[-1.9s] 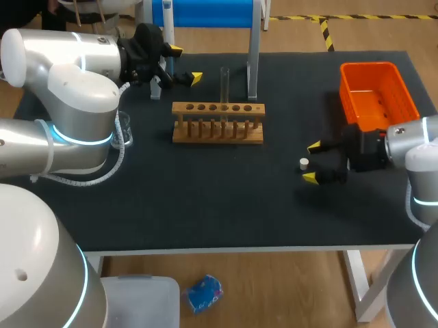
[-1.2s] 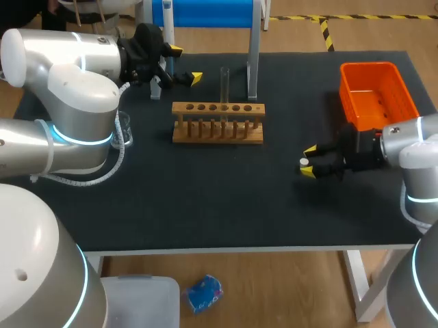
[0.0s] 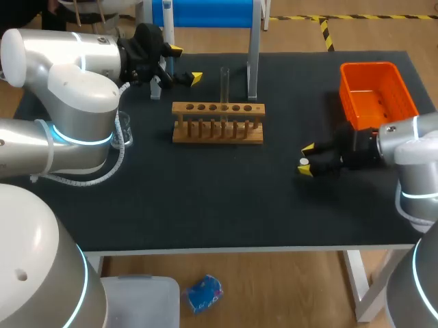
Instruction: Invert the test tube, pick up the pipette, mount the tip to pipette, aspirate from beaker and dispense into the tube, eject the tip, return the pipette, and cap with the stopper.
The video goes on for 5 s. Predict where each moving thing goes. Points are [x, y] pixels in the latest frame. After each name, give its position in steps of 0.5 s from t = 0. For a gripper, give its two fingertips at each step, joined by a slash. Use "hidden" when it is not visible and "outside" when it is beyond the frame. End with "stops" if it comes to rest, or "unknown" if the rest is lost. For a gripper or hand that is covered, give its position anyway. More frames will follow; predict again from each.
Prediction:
small white stopper: [304, 164] [304, 162] [305, 159] [305, 137] [301, 112] [296, 88] [286, 78] [242, 52] [227, 49] [223, 54] [225, 62]
robot's right gripper: [297, 169]/[300, 155] [297, 165]/[299, 159] [298, 161]/[299, 157] [299, 138]/[300, 134] [295, 100]/[296, 94] [289, 86]/[290, 81] [282, 81]/[283, 75] [235, 54]/[235, 48] [214, 50]/[214, 45] [217, 58]/[217, 53] [219, 64]/[220, 60]

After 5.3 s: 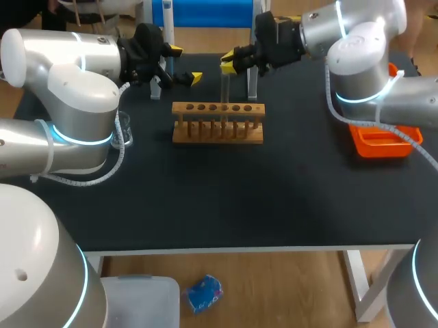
robot's right gripper: [219, 68]/[220, 63] [219, 71]/[220, 67] [219, 74]/[220, 70] [220, 78]/[221, 71] [217, 66]/[221, 41] [223, 50]/[222, 38] [217, 50]/[217, 50] [215, 51]/[215, 51] [215, 60]/[215, 60] [215, 65]/[215, 65] [215, 65]/[215, 65]

